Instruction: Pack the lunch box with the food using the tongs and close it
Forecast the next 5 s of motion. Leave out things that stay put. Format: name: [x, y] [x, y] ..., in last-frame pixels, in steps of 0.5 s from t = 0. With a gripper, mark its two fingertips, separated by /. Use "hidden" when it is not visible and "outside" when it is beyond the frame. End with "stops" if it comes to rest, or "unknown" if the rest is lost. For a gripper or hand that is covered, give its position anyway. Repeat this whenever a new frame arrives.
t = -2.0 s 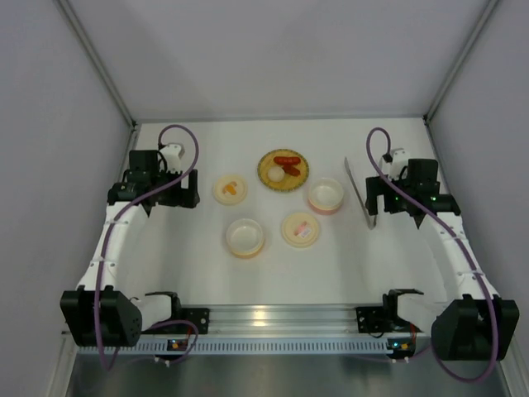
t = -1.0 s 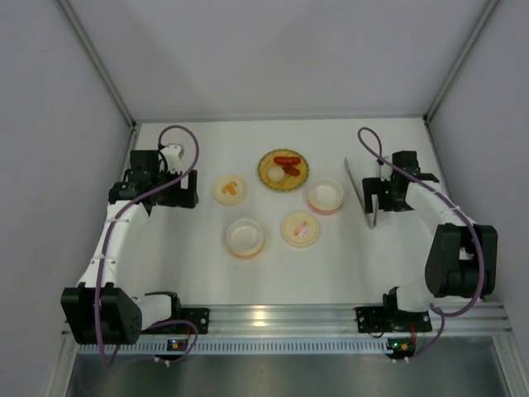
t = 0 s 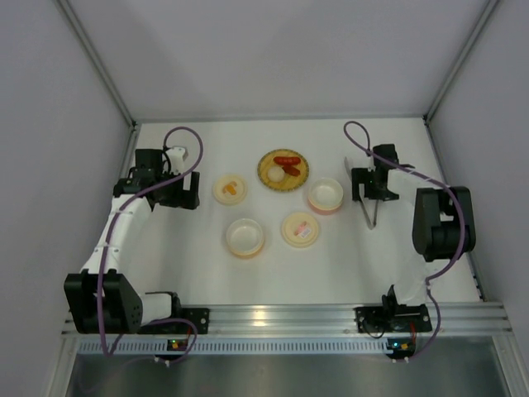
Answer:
metal tongs: [368, 191] [368, 191] [368, 191] [371, 192] [378, 184] [377, 188] [375, 190] [375, 190] [376, 187] [376, 171] [372, 171]
robot's right gripper: [356, 199]/[383, 199] [354, 192]/[380, 193] [355, 193]/[379, 194] [362, 194]/[382, 194] [370, 185]/[387, 183] [367, 193]/[383, 191] [365, 195]/[386, 192] [364, 196]/[387, 193] [367, 195]/[384, 192] [368, 171]/[386, 167] [366, 179]/[380, 175]

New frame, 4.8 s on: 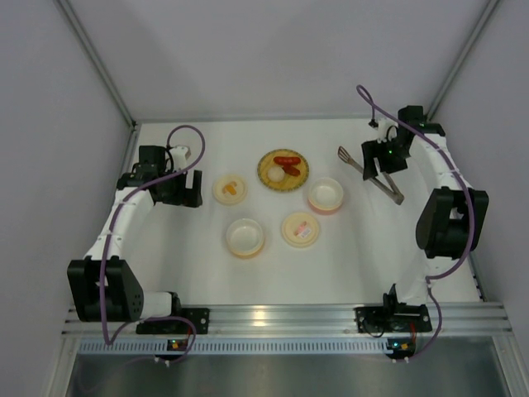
metal tongs: [373, 171] [361, 170] [334, 166] [314, 167] [308, 170] [306, 172] [306, 175] [308, 173] [310, 164] [297, 205] [290, 225]
round white bun: [276, 174] [276, 174] [276, 174] [276, 174] [276, 174] [276, 174] [275, 174] [275, 173] [273, 163] [253, 211] [247, 236]
robot's right gripper: [365, 178]/[383, 174] [363, 176]/[374, 172] [331, 174]/[339, 166] [309, 173]/[316, 163] [305, 178]/[313, 169] [303, 182]/[311, 174] [304, 181]/[309, 177] [306, 180]/[308, 178] [308, 169]/[310, 166] [295, 210]/[296, 207] [288, 232]/[288, 228]

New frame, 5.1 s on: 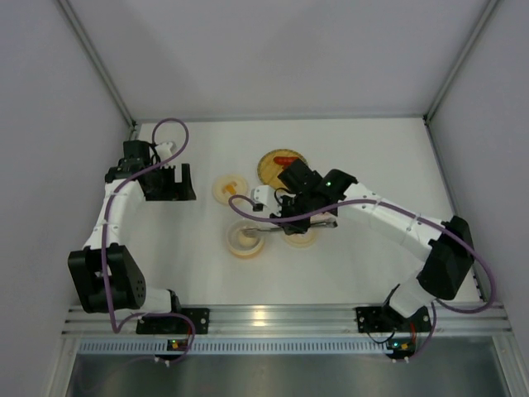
metal tongs: [289, 227] [284, 226] [282, 226] [285, 215] [299, 182] [310, 157] [313, 157] [316, 158] [317, 158] [319, 156] [329, 157]
robot's right gripper: [287, 232]/[287, 228] [282, 231]/[283, 227] [280, 231]/[280, 227] [278, 234]/[279, 224] [275, 207]/[278, 194] [308, 166]/[313, 156] [315, 162]/[320, 153] [315, 166]/[319, 157] [315, 162]/[317, 158] [318, 161]/[319, 157] [330, 164]/[332, 156]

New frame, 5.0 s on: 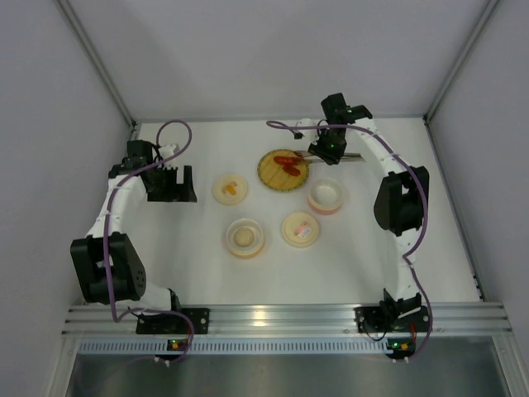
metal tongs: [329, 157] [328, 153] [326, 157] [322, 158] [318, 159] [317, 159] [326, 153] [353, 172] [364, 186] stops
long red sausage: [287, 160] [287, 160] [287, 160] [287, 161] [286, 161] [285, 161] [293, 155] [313, 171] [325, 186] [327, 194] [326, 195]
robot's right gripper: [330, 164]/[332, 156] [329, 160]/[332, 152] [326, 165]/[329, 156] [324, 166]/[327, 158] [321, 166]/[323, 158] [319, 165]/[321, 160] [321, 153]/[323, 147] [348, 174]/[350, 168] [366, 196]/[369, 189] [362, 197]/[364, 191] [359, 199]/[364, 189]

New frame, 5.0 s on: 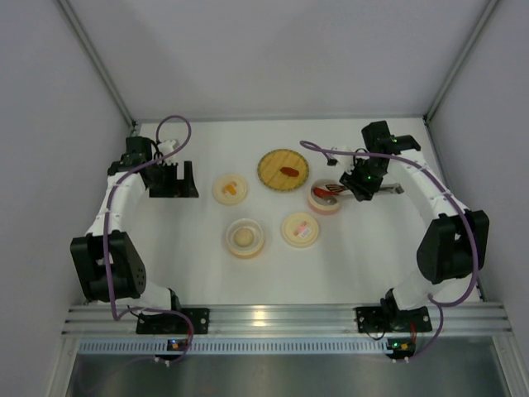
metal tongs: [362, 190] [355, 164] [334, 163] [317, 168] [317, 172] [317, 172] [318, 172] [318, 167] [351, 160] [366, 176] [368, 184]
small reddish-brown meat piece: [289, 171] [289, 171] [289, 171] [289, 171] [288, 169] [288, 169] [287, 167] [286, 160] [311, 147] [325, 169] [328, 180]
robot's right gripper: [359, 199]/[363, 190] [353, 178]/[360, 166] [332, 165]/[339, 156] [313, 174]/[318, 166] [313, 180]/[319, 172] [315, 178]/[321, 170] [318, 176]/[319, 174] [317, 172]/[318, 170] [348, 162]/[349, 160] [370, 182]/[371, 180] [367, 188]/[367, 186]

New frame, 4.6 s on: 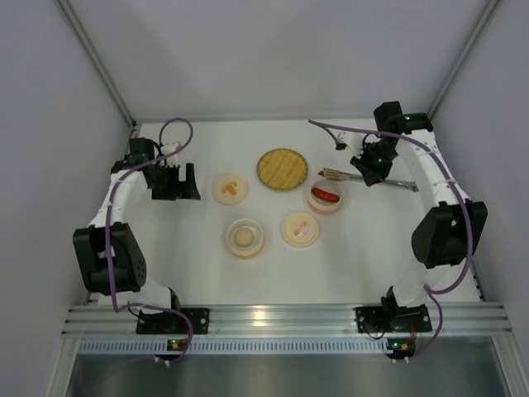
metal tongs: [369, 179] [368, 185] [368, 191] [378, 187] [390, 181] [403, 176] [401, 185] [398, 189] stops
small reddish-brown meat piece: [327, 174] [328, 182] [328, 190] stops
robot's left gripper: [176, 198]/[199, 198] [176, 197]/[200, 196] [176, 197]/[200, 196] [176, 197]/[199, 196] [176, 197]/[199, 196] [175, 193]/[199, 192] [175, 193]/[199, 192] [174, 193]/[198, 192] [172, 193]/[197, 196] [204, 178]/[223, 185] [214, 183]/[230, 190]
robot's right gripper: [369, 184]/[370, 181] [367, 188]/[368, 186] [368, 196]/[368, 194] [366, 197]/[370, 188] [372, 172]/[378, 165] [400, 179]/[409, 177] [392, 193]/[403, 192] [386, 195]/[410, 192] [395, 164]/[421, 161] [391, 159]/[418, 155] [388, 169]/[414, 166]

